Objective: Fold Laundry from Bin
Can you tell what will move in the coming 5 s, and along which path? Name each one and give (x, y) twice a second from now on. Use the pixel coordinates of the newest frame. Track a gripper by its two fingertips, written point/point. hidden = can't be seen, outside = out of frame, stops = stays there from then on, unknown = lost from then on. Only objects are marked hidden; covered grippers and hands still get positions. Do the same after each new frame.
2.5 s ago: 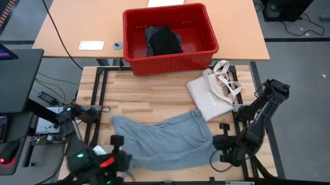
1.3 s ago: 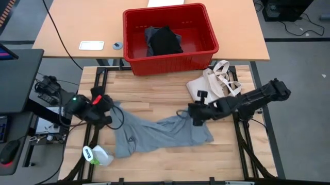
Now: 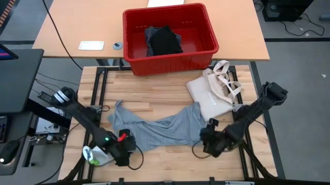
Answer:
robot's left gripper: (133, 145)/(133, 152) (120, 132)/(121, 138) (122, 140)/(122, 147) (119, 123)/(120, 129) (131, 135)/(131, 141) (126, 134)/(127, 140) (126, 134)/(127, 141) (135, 142)/(135, 149) (155, 112)/(158, 118) (159, 112)/(161, 115) (155, 109)/(157, 113)
robot's right gripper: (200, 138)/(202, 130) (218, 136)/(219, 130) (217, 137)/(220, 131) (198, 140)/(199, 133) (193, 140)/(194, 133) (213, 135)/(215, 129) (216, 141)/(218, 135) (208, 142)/(209, 135) (187, 134)/(189, 127) (180, 132)/(181, 125) (178, 136)/(179, 129)

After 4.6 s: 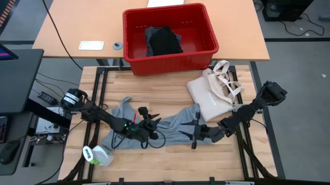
robot's left gripper: (159, 114)/(161, 117) (155, 109)/(157, 113) (143, 103)/(145, 106) (126, 101)/(128, 104) (128, 99)/(132, 103) (137, 118)/(139, 123) (129, 140)/(129, 147) (125, 142)/(124, 150) (123, 144)/(121, 151) (122, 143)/(120, 149) (119, 142)/(119, 142)
robot's right gripper: (179, 131)/(180, 124) (178, 136)/(179, 129) (178, 136)/(178, 129) (177, 133)/(177, 126) (181, 129)/(182, 123) (185, 141)/(183, 134) (184, 139)/(183, 132) (183, 137)/(182, 131) (183, 137)/(182, 131) (183, 138)/(182, 131) (177, 142)/(177, 136)

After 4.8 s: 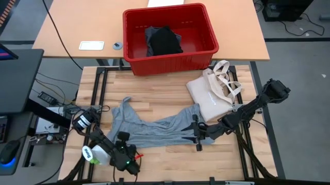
grey-blue t-shirt: (157, 128) (157, 129) (157, 129) (158, 130) (159, 131) (159, 132) (160, 134) (161, 136) (162, 142) (163, 151) (173, 157)
robot's left gripper: (118, 143)/(118, 143) (120, 141)/(120, 141) (120, 139)/(120, 139) (122, 139)/(122, 139) (116, 138)/(116, 138) (115, 139)/(115, 139) (115, 139)/(115, 139) (122, 144)/(122, 144) (122, 142)/(122, 142) (124, 158)/(124, 158) (118, 145)/(118, 145)
robot's right gripper: (181, 138)/(181, 131) (169, 143)/(169, 137) (152, 148)/(153, 137) (154, 139)/(155, 128) (173, 131)/(174, 125) (188, 133)/(188, 128) (195, 132)/(195, 132) (205, 135)/(205, 134) (214, 133)/(214, 133) (224, 147)/(224, 147) (224, 139)/(224, 139)

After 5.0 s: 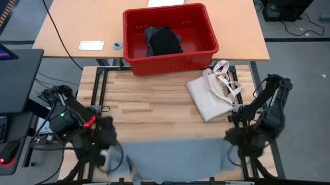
grey-blue t-shirt: (173, 157) (160, 138) (161, 132) (159, 129) (157, 127) (156, 127) (156, 127) (156, 127) (157, 125) (157, 119) (156, 118)
robot's left gripper: (118, 145)/(118, 145) (123, 121)/(123, 121) (123, 104)/(123, 104) (121, 87)/(122, 95) (128, 121)/(128, 129) (121, 135)/(120, 141) (118, 127)/(118, 133) (116, 126)/(115, 131) (130, 126)/(130, 127) (123, 85)/(124, 85) (116, 80)/(116, 80)
robot's right gripper: (224, 139)/(224, 139) (219, 129)/(219, 128) (215, 120)/(215, 115) (213, 121)/(213, 116) (200, 140)/(200, 134) (192, 137)/(193, 131) (189, 133)/(190, 127) (189, 134)/(190, 128) stops

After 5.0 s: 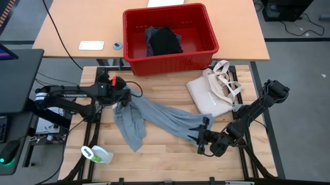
grey-blue t-shirt: (156, 118) (155, 118) (155, 118) (155, 118) (155, 121) (156, 126) (157, 128) (157, 128) (157, 129) (157, 130) (157, 132)
robot's left gripper: (116, 80)/(116, 80) (116, 85)/(117, 86) (127, 99)/(129, 108) (131, 133)/(132, 139) (122, 147)/(123, 153) (120, 154)/(120, 160) (132, 125)/(131, 131) (132, 116)/(131, 121) (132, 116)/(132, 117) (134, 127)/(134, 128) (127, 135)/(127, 135)
robot's right gripper: (188, 135)/(189, 129) (189, 137)/(190, 131) (197, 134)/(198, 129) (197, 136)/(198, 131) (206, 135)/(207, 130) (217, 124)/(218, 119) (201, 127)/(203, 122) (196, 128)/(198, 123) (196, 129)/(198, 124) (192, 142)/(192, 136) (192, 142)/(192, 136)

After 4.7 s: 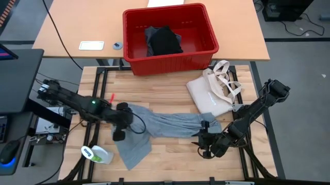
robot's left gripper: (131, 126)/(131, 126) (131, 148)/(131, 149) (128, 152)/(127, 152) (133, 158)/(133, 161) (124, 134)/(125, 138) (126, 125)/(125, 130) (127, 124)/(127, 125) (121, 117)/(121, 117) (115, 108)/(115, 108) (115, 101)/(116, 102) (117, 93)/(122, 96)
robot's right gripper: (192, 142)/(192, 136) (191, 140)/(191, 134) (190, 139)/(190, 134) (189, 138)/(190, 132) (187, 138)/(188, 132) (187, 138)/(187, 132) stops

